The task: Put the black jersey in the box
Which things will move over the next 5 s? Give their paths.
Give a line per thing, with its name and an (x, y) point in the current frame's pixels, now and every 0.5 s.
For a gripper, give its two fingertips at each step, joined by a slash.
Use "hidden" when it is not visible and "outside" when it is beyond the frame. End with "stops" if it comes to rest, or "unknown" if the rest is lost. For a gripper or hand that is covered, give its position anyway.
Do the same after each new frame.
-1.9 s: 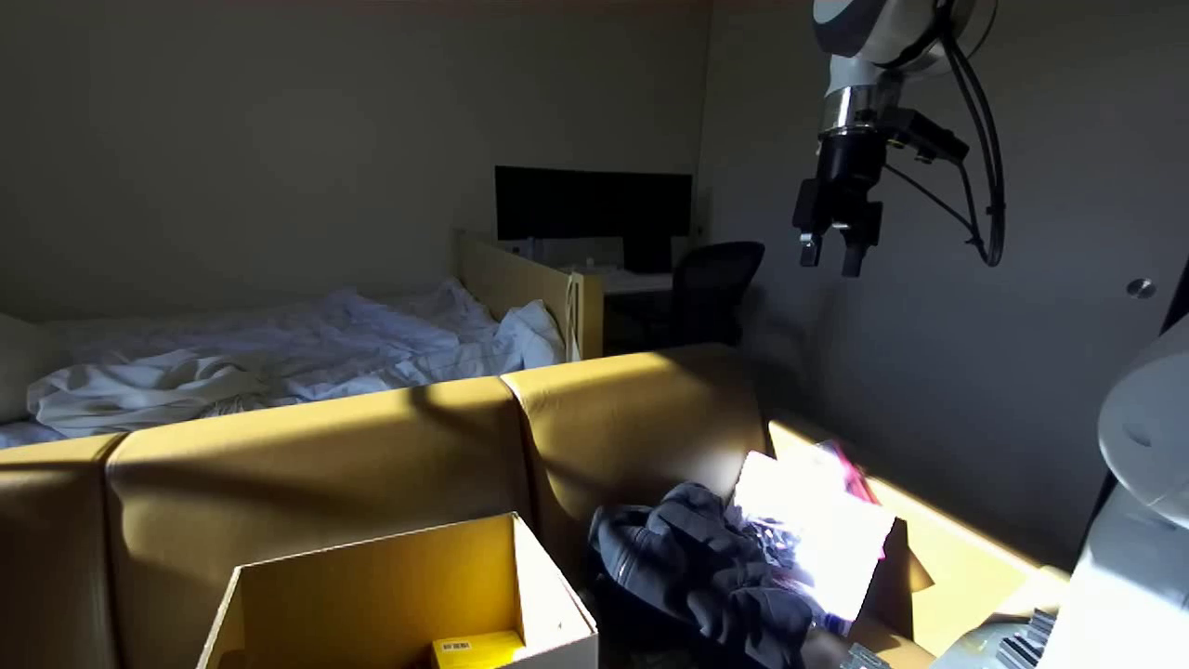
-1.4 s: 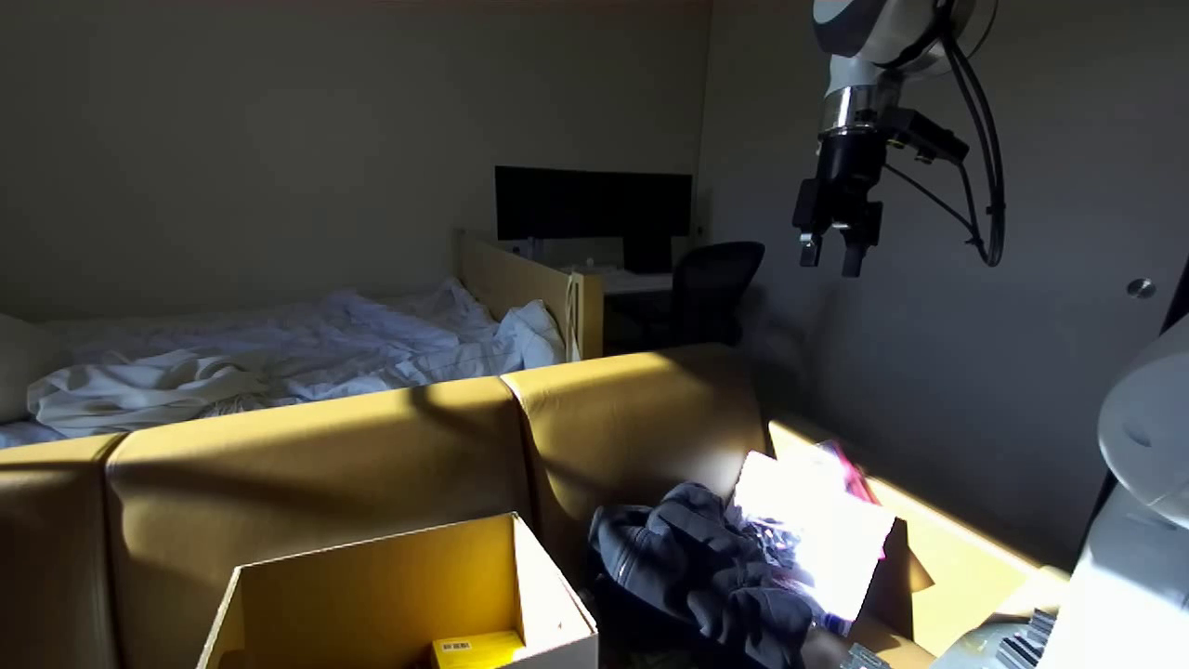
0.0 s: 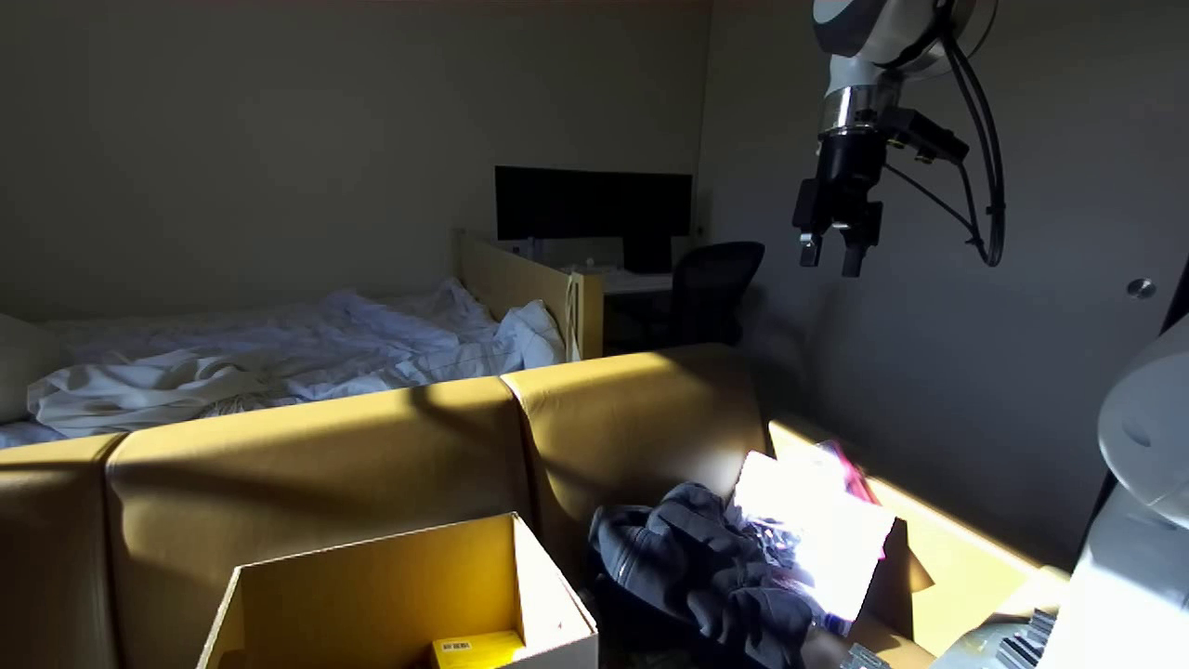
gripper: (850, 277)/(811, 269) (850, 277)/(811, 269) (850, 277)/(811, 269) (849, 274)/(810, 265) (775, 243)/(741, 239) (742, 339)/(704, 344) (728, 360)/(687, 367) (719, 449)/(670, 450) (698, 530)/(645, 529) (653, 555)/(602, 565) (669, 577)/(629, 596)

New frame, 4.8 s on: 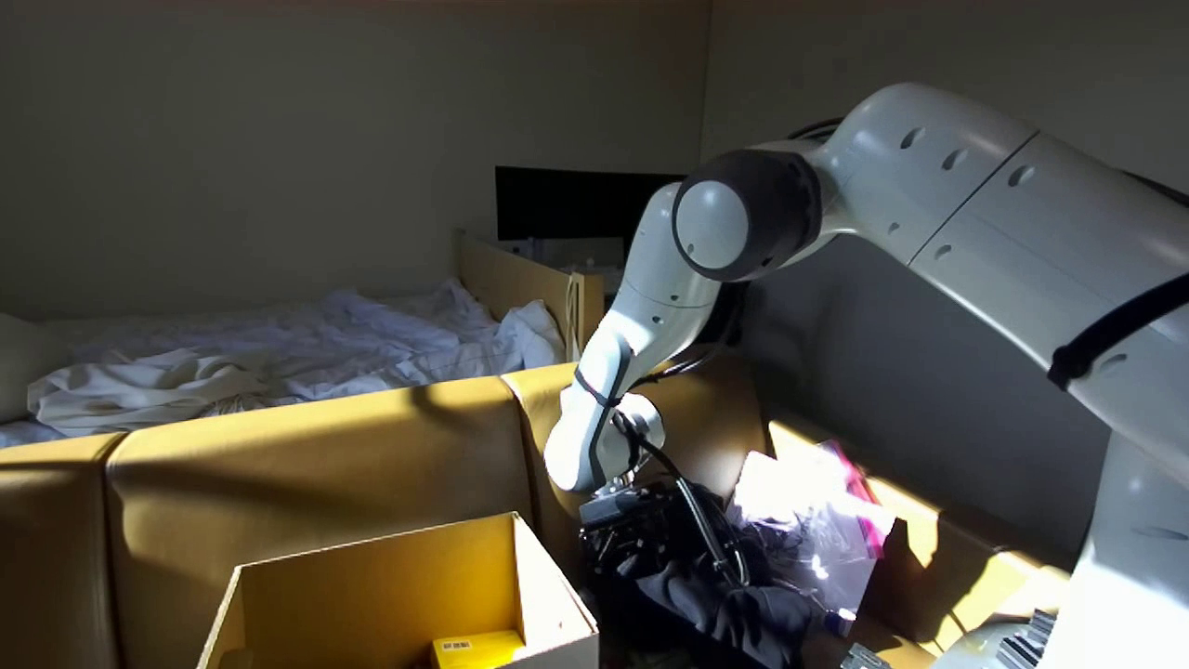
black jersey: (699, 584) (698, 581) (697, 576) (684, 555) (651, 512) (645, 459) (658, 415) (637, 297) (483, 247) (392, 294) (413, 395)
gripper: (658, 565)/(610, 582) (671, 589)/(643, 602) (674, 543)/(668, 545) (684, 458)/(679, 460) (661, 375)/(656, 376) (669, 293)/(662, 295) (681, 247)/(675, 250) (642, 103)/(636, 107) outside (407, 55)/(399, 57) (434, 253)/(427, 256)

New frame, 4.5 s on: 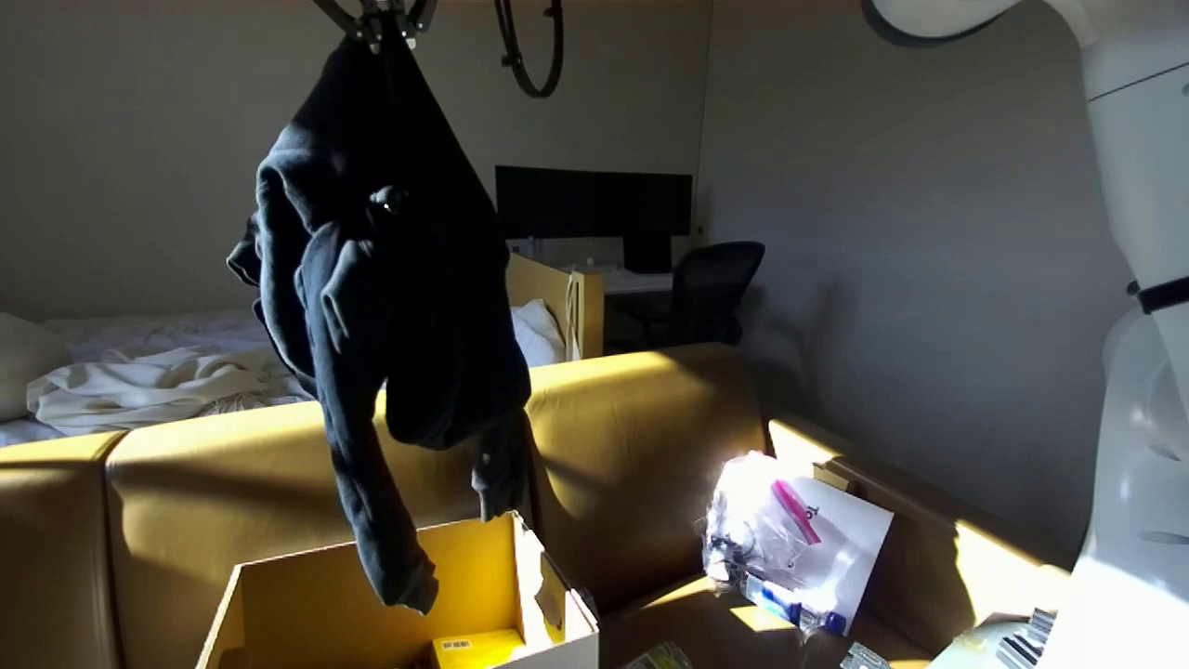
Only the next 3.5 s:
black jersey: (386, 297) (415, 401) (444, 505) (434, 547) (424, 589) (411, 601) stops
gripper: (406, 70)/(398, 71) (438, 260)/(431, 263) (454, 304)/(447, 308) (407, 383)/(401, 388) (409, 402)/(392, 422) (449, 298)/(415, 327) (571, 177)/(528, 199) (718, 150)/(670, 164)

